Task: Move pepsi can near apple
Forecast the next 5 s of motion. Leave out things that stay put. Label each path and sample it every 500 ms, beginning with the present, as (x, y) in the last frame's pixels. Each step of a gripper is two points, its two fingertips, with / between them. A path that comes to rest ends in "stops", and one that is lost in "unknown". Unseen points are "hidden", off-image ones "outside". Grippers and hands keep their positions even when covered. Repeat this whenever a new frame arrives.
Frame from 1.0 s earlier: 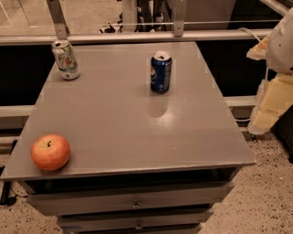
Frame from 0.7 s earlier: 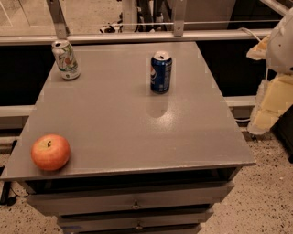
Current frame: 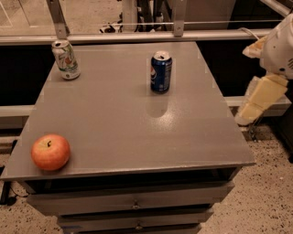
blue pepsi can: (161, 73) (161, 73) (161, 73) (161, 73) (161, 73) (160, 73) (158, 72) (148, 79) (132, 93) (121, 98) (102, 104)
robot gripper: (240, 120)/(245, 52) (206, 102)/(219, 48) (182, 93)/(200, 47) (165, 88)/(184, 47) (157, 84)/(175, 50) (153, 80)/(168, 54) (150, 74)/(161, 58) (140, 81)/(151, 64) (123, 98)/(136, 76) (112, 103)/(125, 80) (92, 110)/(105, 87)

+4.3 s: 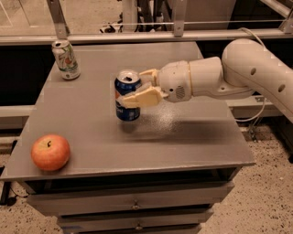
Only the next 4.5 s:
blue pepsi can: (128, 96) (108, 102) (89, 109) (74, 114) (70, 116) (71, 116) (79, 118) (84, 121) stops
robot gripper: (119, 101)/(131, 78) (99, 108)/(112, 85) (79, 115)/(92, 91) (64, 120)/(77, 96) (60, 123)/(73, 98) (61, 124)/(73, 98) (68, 131)/(80, 95) (75, 144)/(88, 93) (88, 146)/(102, 88) (98, 144)/(113, 84)

